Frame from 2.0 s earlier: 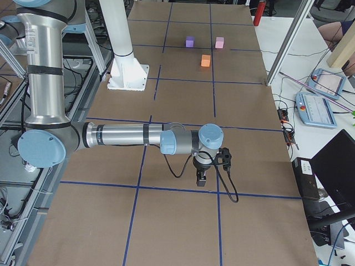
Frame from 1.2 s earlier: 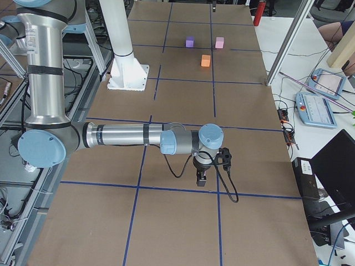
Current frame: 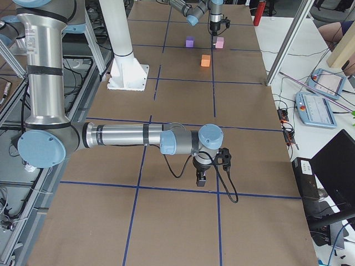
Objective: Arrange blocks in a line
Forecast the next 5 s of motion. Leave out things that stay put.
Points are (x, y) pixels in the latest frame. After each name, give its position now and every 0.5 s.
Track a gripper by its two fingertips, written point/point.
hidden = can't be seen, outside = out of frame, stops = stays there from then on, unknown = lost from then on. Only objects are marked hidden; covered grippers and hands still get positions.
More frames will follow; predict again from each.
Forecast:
orange block: (206, 60) (206, 60) (206, 60) (206, 60) (206, 60) (205, 57) (209, 48) (210, 37) (208, 29) (206, 35) (205, 42)
right gripper: (214, 45)/(214, 40) (213, 53)/(213, 48) (211, 58)/(211, 54) (209, 61)/(209, 56) (206, 63)/(206, 58) (205, 60)/(206, 55) (209, 49)/(209, 46) (210, 39)/(210, 35) (208, 31)/(209, 27) (207, 37)/(207, 33) (205, 43)/(205, 39)

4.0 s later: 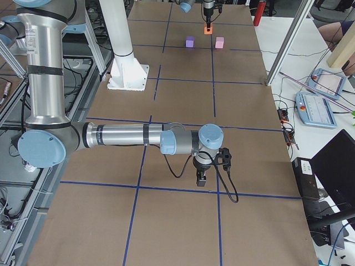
orange block: (208, 29) (206, 36) (205, 42) stops
right gripper: (208, 31)/(209, 27) (207, 38)/(207, 34) (205, 43)/(205, 39) (204, 44)/(204, 40) (203, 45)/(203, 41) (203, 45)/(203, 41) (203, 45)/(203, 41) (203, 45)/(203, 41) (204, 42)/(204, 37) (205, 38)/(205, 34) (206, 34)/(206, 30)

